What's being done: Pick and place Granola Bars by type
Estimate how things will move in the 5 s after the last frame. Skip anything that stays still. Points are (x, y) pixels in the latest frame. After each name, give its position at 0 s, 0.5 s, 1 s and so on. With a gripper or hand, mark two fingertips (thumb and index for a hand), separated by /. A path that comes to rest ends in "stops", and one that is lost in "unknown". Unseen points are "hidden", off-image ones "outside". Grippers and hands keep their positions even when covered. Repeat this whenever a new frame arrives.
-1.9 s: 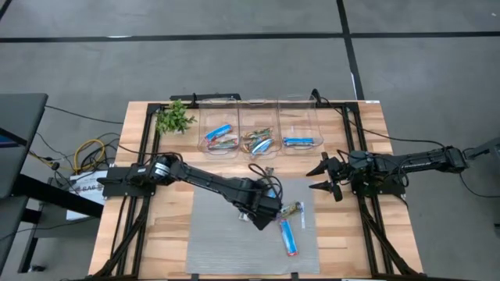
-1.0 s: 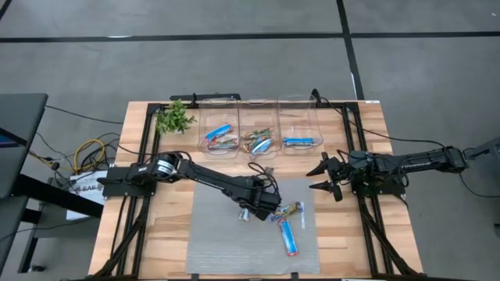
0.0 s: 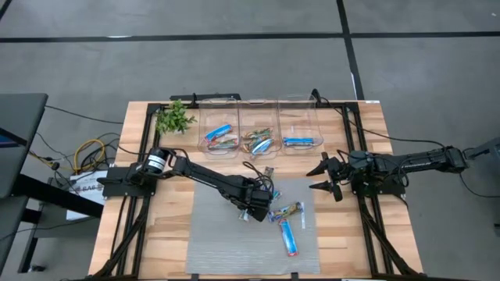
white granola bar: (248, 205) (254, 182) (260, 160) (255, 138) (252, 128) (256, 134) (260, 141) (262, 146) stops
robot's left gripper: (245, 203)/(251, 208) (249, 199)/(251, 201) (257, 176)/(259, 177) (253, 141)/(255, 143) (249, 125)/(252, 126) (258, 120)/(260, 122) (260, 138)/(261, 140) (259, 134)/(260, 141) (262, 127)/(264, 135) (266, 150)/(271, 157) (268, 175)/(274, 181)

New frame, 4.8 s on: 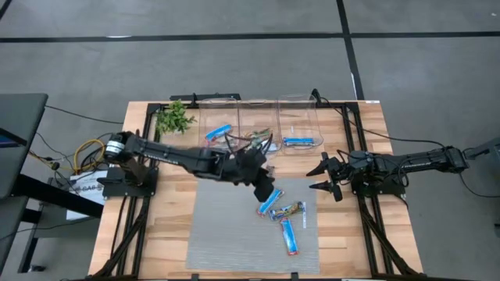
robot's left gripper: (269, 171)/(274, 177) (271, 186)/(277, 192) (272, 198)/(277, 204) (269, 202)/(274, 209) (265, 197)/(270, 204) (263, 195)/(268, 202) (264, 198)/(268, 203) (270, 194)/(271, 195) (270, 164)/(272, 166) (259, 138)/(260, 139) (239, 124)/(240, 125)

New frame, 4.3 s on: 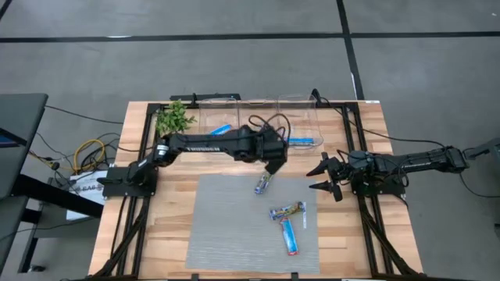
blue and red granola bar: hidden hidden hidden (233, 112) (229, 108) (223, 113) (216, 119) (212, 123) hidden hidden (211, 123)
human hand: outside outside outside outside (248, 279)/(237, 277) (241, 279)/(226, 268) (234, 279)/(215, 258) (237, 279)/(223, 269) outside outside outside
robot's left gripper: (263, 147)/(264, 148) (249, 130)/(250, 131) (234, 116)/(236, 117) (233, 115)/(234, 117) (229, 111)/(230, 113) (222, 103)/(224, 105) (212, 109)/(215, 113) (214, 109)/(218, 115) (216, 133)/(220, 138) (229, 156)/(233, 160) (241, 191)/(242, 198)

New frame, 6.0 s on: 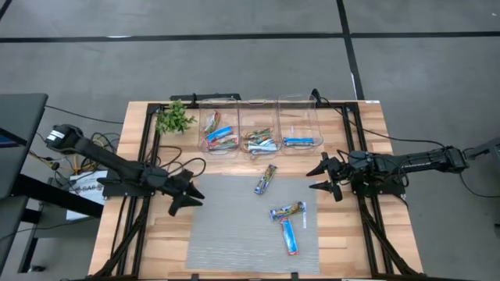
robot's left gripper: (205, 199)/(203, 205) (200, 191)/(197, 198) (196, 174)/(195, 183) (195, 156)/(196, 165) stops
robot's right gripper: (309, 187)/(306, 176) (309, 187)/(306, 176) (309, 187)/(306, 176) (309, 187)/(306, 176) (309, 187)/(306, 176) (309, 187)/(306, 176) (310, 185)/(307, 180) (313, 182)/(309, 180) (307, 193)/(311, 185) (295, 223)/(303, 216) (288, 234)/(296, 225)

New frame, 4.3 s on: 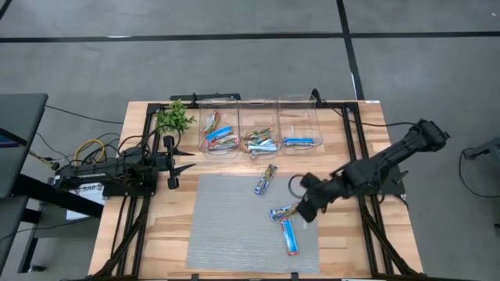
blue and red granola bar: (289, 237) (289, 237) (289, 237) (289, 237) (289, 238) (285, 241) (262, 242) (224, 205) (225, 154) (225, 127) (223, 137)
robot's right gripper: (300, 211)/(306, 204) (291, 232)/(299, 224) (285, 236)/(293, 227) (285, 233)/(293, 225) (284, 233)/(291, 227) (282, 234)/(284, 233) (255, 237)/(256, 235) (218, 194)/(219, 194) (220, 132)/(221, 133) (225, 119)/(226, 119) (224, 119)/(229, 119)

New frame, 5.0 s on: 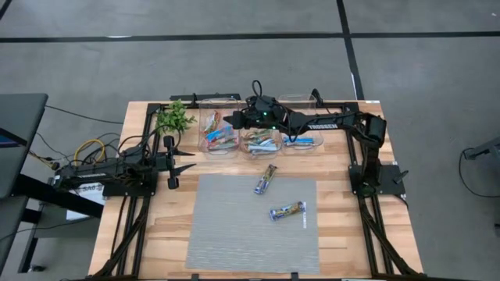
gold and navy granola bar: (287, 211) (287, 211) (287, 211) (287, 211) hidden hidden (287, 211) (287, 210) (286, 210) (266, 214) (260, 215)
robot's right gripper: (224, 119)/(229, 119) (220, 128)/(225, 127) (223, 190)/(224, 188) (257, 247)/(259, 243) (288, 231)/(290, 219) (297, 215)/(295, 202) (293, 215)/(290, 202) (295, 217)/(291, 206) (292, 210)/(292, 207) (271, 213)/(271, 211) (258, 197)/(258, 195)

